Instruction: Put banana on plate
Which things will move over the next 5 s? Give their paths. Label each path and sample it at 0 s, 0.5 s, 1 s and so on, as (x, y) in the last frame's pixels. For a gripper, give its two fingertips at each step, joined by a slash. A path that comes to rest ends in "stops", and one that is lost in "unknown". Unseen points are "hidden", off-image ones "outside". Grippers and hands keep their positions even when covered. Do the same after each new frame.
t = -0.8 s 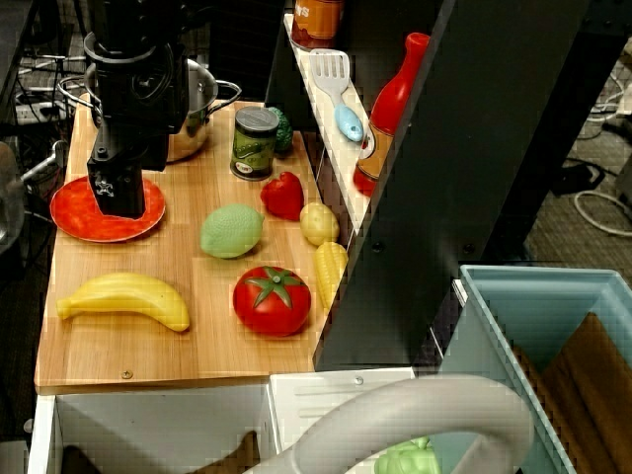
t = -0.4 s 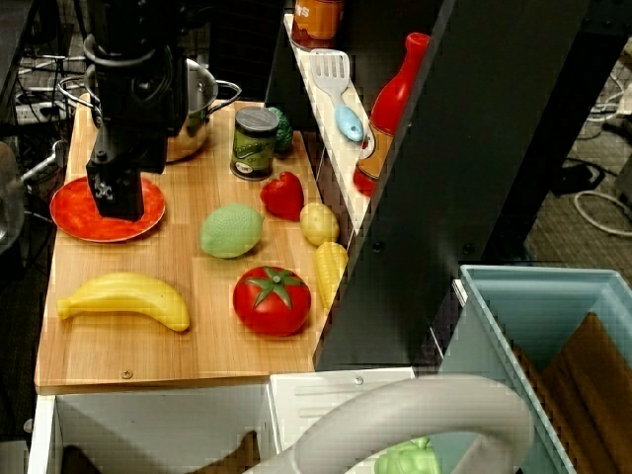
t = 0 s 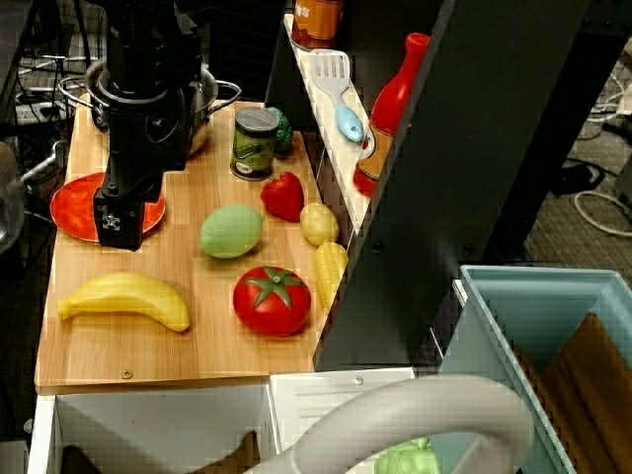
yellow banana: (126, 298) (126, 298) (126, 298) (126, 298) (126, 298) (129, 294) (129, 272) (124, 229) (119, 186) (109, 168) (105, 179)
black robot gripper: (121, 247)/(132, 196) (118, 255)/(128, 203) (108, 275)/(119, 222) (104, 290)/(115, 235) (106, 296)/(117, 242) (112, 308)/(121, 259) (115, 299)/(122, 257) (109, 253)/(117, 217) (102, 207)/(111, 176) (92, 187)/(101, 158) (83, 187)/(96, 152)

